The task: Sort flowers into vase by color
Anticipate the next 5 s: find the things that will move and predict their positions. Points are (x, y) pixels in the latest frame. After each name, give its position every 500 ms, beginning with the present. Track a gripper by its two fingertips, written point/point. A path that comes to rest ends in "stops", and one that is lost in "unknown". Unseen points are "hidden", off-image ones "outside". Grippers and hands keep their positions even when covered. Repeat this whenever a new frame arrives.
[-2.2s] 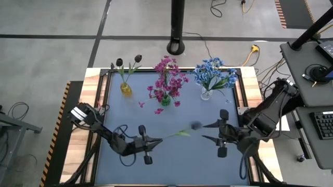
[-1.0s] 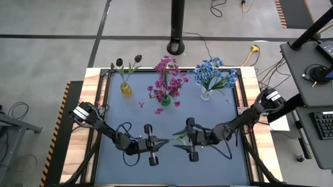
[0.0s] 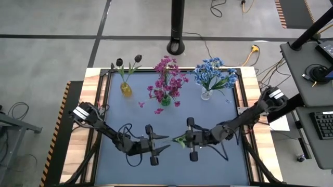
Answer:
black tulip with green stem: (181, 140) (174, 140) (171, 141) (169, 138) (162, 134) (137, 112) (123, 91) (114, 85) (112, 80) (110, 75) (110, 75)
robot's left gripper: (169, 138)/(170, 145) (170, 134)/(173, 144) (176, 132)/(178, 141) (177, 136)/(177, 137) (171, 134)/(171, 134) (144, 108)/(144, 108) (126, 87)/(126, 87) (118, 83)/(118, 83) (113, 72)/(113, 72) (110, 69)/(110, 69) (112, 72)/(112, 72)
robot's right gripper: (173, 140)/(173, 140) (180, 139)/(180, 139) (177, 141)/(177, 141) (177, 141)/(177, 140) (180, 142)/(180, 135) (184, 139)/(183, 130) (183, 139)/(183, 130) (183, 138)/(183, 130) (182, 135)/(182, 127) (181, 133)/(182, 124) (181, 132)/(182, 124)

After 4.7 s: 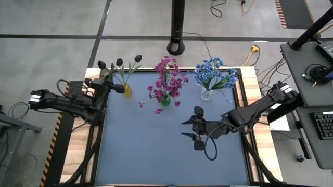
black tulip with green stem: (109, 73) (111, 77) (113, 81) (114, 84) stops
robot's left gripper: (111, 70)/(111, 70) (112, 73)/(112, 73) (109, 73)/(114, 73) (105, 67)/(116, 69) (115, 70)/(125, 77) (117, 111)/(123, 123) (112, 151)/(112, 164) (136, 155)/(135, 157) (134, 139)/(134, 139) (130, 135)/(130, 135) (129, 129)/(129, 129)
robot's right gripper: (181, 132)/(182, 124) (181, 132)/(182, 124) (181, 132)/(182, 124) (181, 132)/(182, 124) (186, 134)/(185, 125) (200, 139)/(199, 130) (205, 138)/(203, 129) (207, 136)/(205, 127) (209, 133)/(207, 125) (211, 129)/(209, 120) (218, 119)/(216, 111)

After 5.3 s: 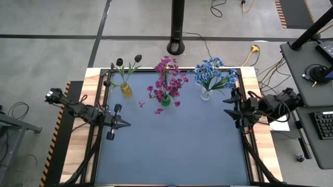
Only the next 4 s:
robot's right gripper: (220, 113)/(219, 105) (215, 114)/(215, 107) (213, 111)/(213, 105) stops

